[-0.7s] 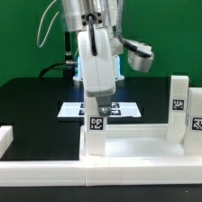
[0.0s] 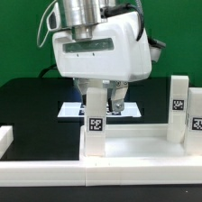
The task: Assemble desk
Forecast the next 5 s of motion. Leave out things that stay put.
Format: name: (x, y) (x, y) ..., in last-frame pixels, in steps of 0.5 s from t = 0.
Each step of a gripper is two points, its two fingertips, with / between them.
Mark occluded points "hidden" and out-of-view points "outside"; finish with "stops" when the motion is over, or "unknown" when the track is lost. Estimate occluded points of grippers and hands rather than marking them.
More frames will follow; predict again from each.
gripper: (90, 105)/(114, 109) (76, 105)/(117, 107) (85, 106)/(109, 108) (92, 105)/(103, 109) (102, 107)/(99, 111) (87, 106)/(100, 113) (80, 109)/(110, 111) (77, 110)/(112, 111) (89, 110)/(100, 112) (99, 109)/(95, 114) (95, 106)/(98, 114)

